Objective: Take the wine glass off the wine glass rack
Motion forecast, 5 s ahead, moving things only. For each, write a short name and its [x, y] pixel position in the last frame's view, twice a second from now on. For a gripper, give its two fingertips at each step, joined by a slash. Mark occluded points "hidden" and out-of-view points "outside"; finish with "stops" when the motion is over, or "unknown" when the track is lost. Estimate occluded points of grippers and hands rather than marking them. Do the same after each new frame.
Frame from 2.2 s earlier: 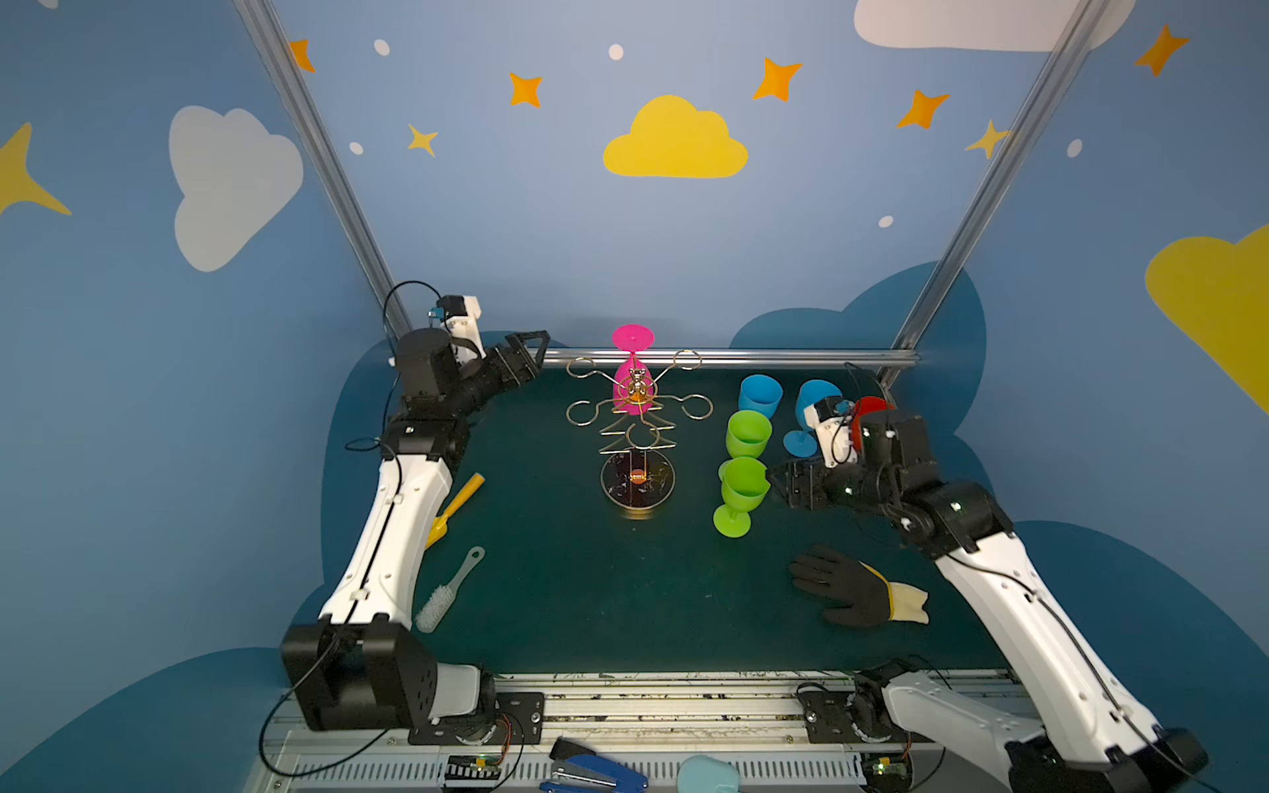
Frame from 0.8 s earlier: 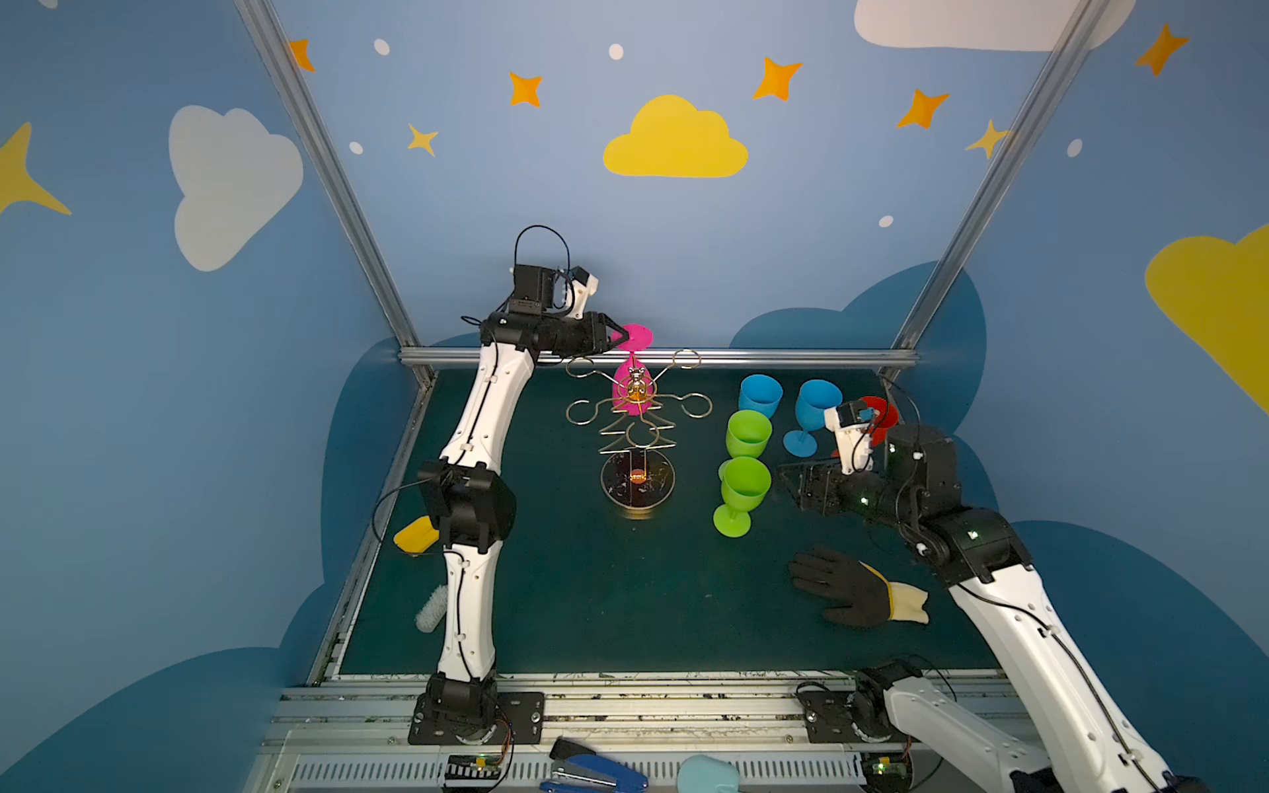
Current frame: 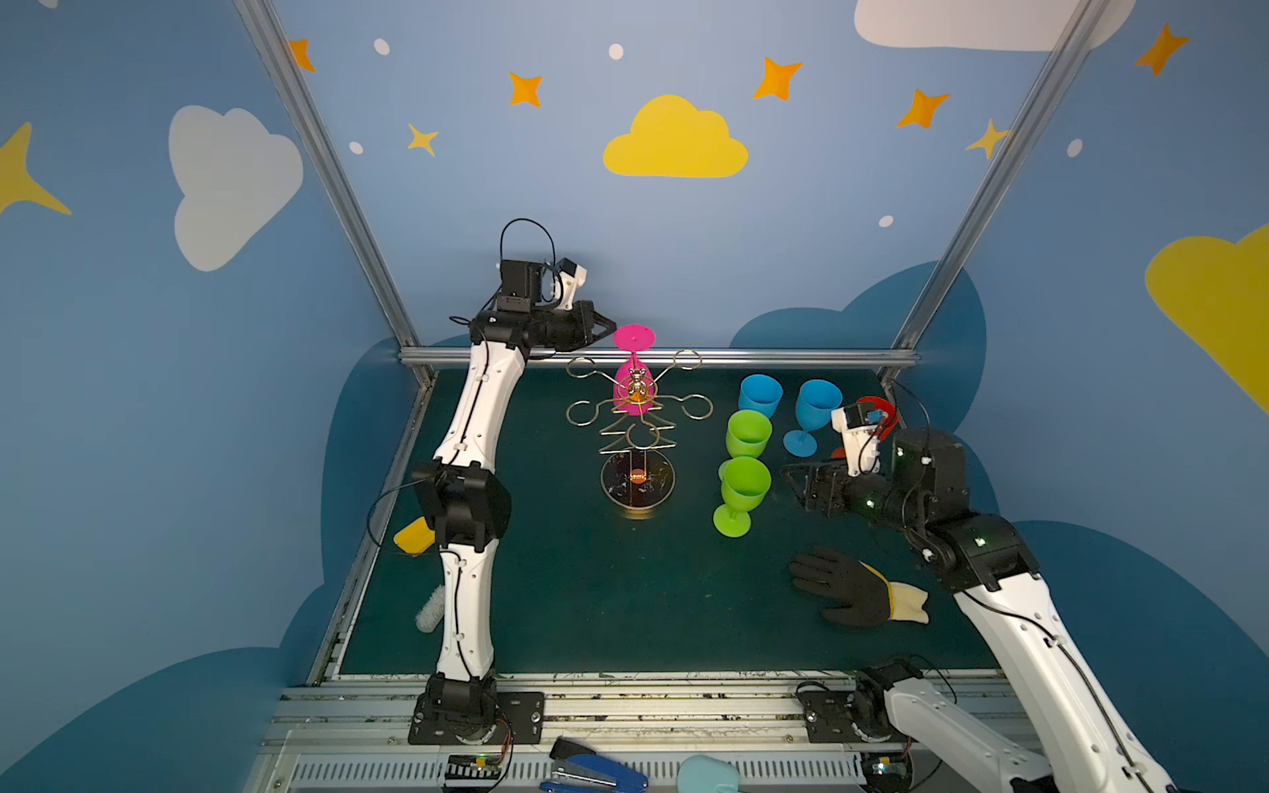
robot's left gripper: [614, 326]/[614, 326] [607, 331]/[625, 323] [618, 335]/[633, 331] [623, 329]/[623, 329] [622, 324]/[622, 324] [617, 335]/[639, 330] [627, 340]/[642, 339] [627, 331]/[630, 330] stops

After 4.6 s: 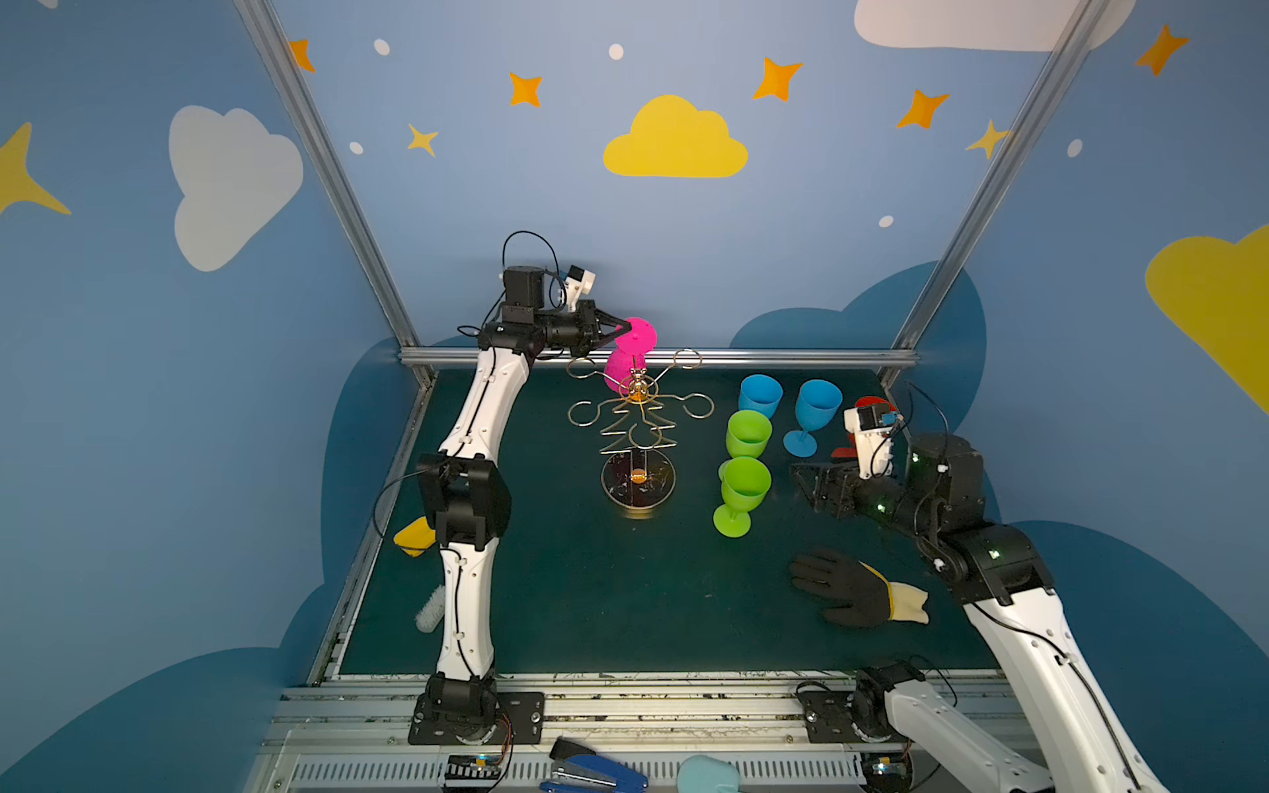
pink wine glass: [629, 357] [637, 353] [634, 357] [635, 357] [645, 363] [654, 350] [656, 314] [662, 270] [678, 289] [686, 327] [686, 337]
robot's left gripper: [628, 326]/[628, 326] [634, 322]/[634, 322] [636, 329]/[636, 329] [637, 330]/[637, 330] [645, 335]/[645, 335] [652, 322]/[652, 322] [642, 283]/[642, 283] [640, 235]/[640, 235] [654, 262]/[654, 262] [658, 296]/[658, 296] [657, 306]/[657, 305]
robot's right gripper: [793, 468]/[829, 462] [797, 468]/[834, 461] [800, 470]/[836, 463] [800, 470]/[837, 463] [800, 470]/[837, 463] [801, 470]/[838, 463] [804, 450]/[842, 441] [787, 396]/[822, 377] [746, 368]/[780, 327] [703, 367]/[734, 313] [676, 375]/[701, 320]

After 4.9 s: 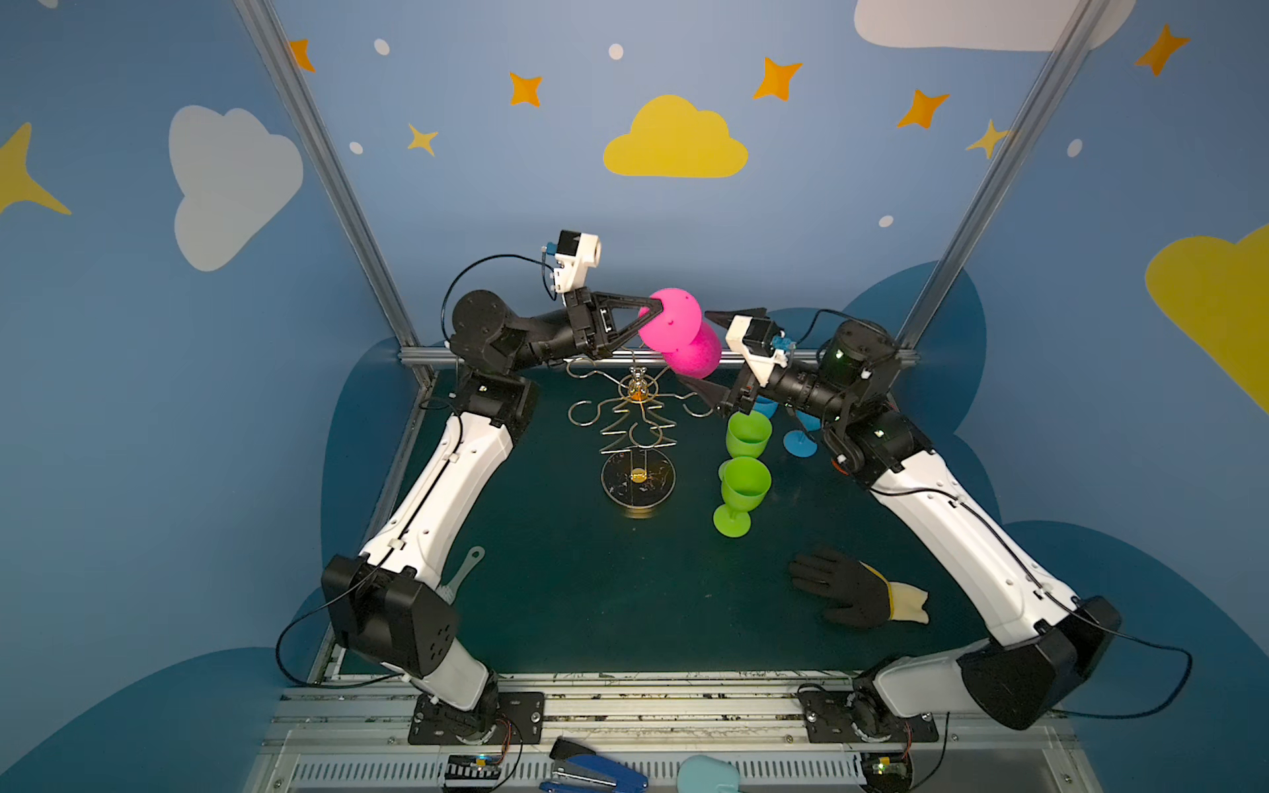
pink wine glass: [686, 337] [685, 337] [686, 335] [694, 345] [703, 376] [712, 406] [718, 426] [710, 406] [708, 404] [711, 404] [726, 391]
robot's left gripper: [659, 306]/[659, 306] [657, 310]/[657, 310] [656, 306]/[656, 306] [646, 319]/[649, 315] [652, 346]/[677, 379] [674, 356]/[692, 389] [685, 380]/[685, 380] [645, 363]/[645, 363] [639, 368]/[639, 368] [643, 372]/[643, 372] [596, 363]/[645, 391]
robot's right gripper: [681, 374]/[706, 319] [666, 366]/[692, 315] [665, 361]/[684, 323] [702, 375]/[728, 342] [734, 434]/[764, 410] [706, 459]/[733, 435] [701, 460]/[728, 438] [749, 431]/[777, 403] [763, 427]/[787, 409] [739, 404]/[741, 403] [757, 392]/[757, 392]

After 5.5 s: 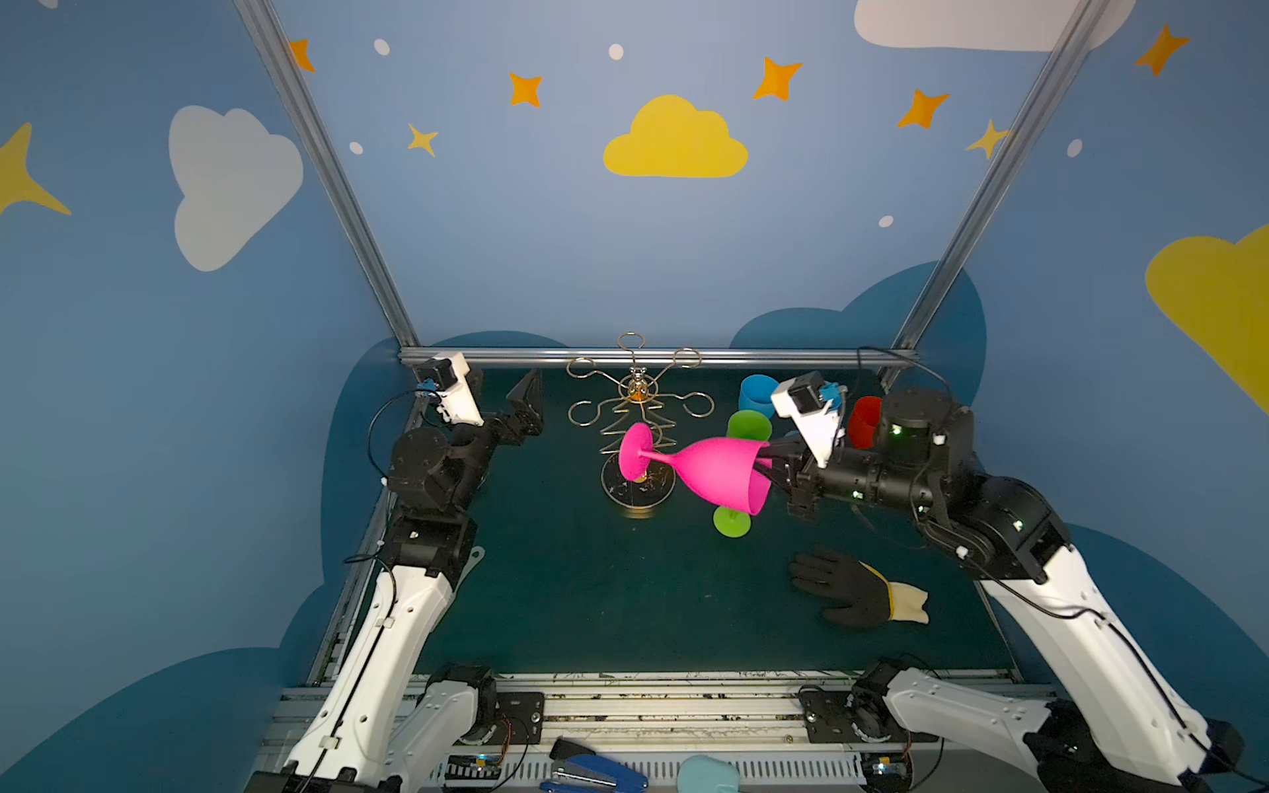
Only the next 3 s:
pink wine glass: [706, 468] [704, 541] [690, 549] [684, 537] stops
robot's left gripper: [483, 370]/[536, 371] [460, 374]/[510, 368] [456, 379]/[506, 372] [450, 378]/[501, 371] [446, 383]/[498, 375] [468, 442]/[519, 437] [467, 494]/[516, 488]
robot's right gripper: [743, 454]/[743, 454] [728, 527]/[728, 527] [713, 536]/[713, 536] [695, 540]/[716, 527] [698, 510]/[733, 484] [797, 465]/[842, 461] [813, 484]/[857, 487]

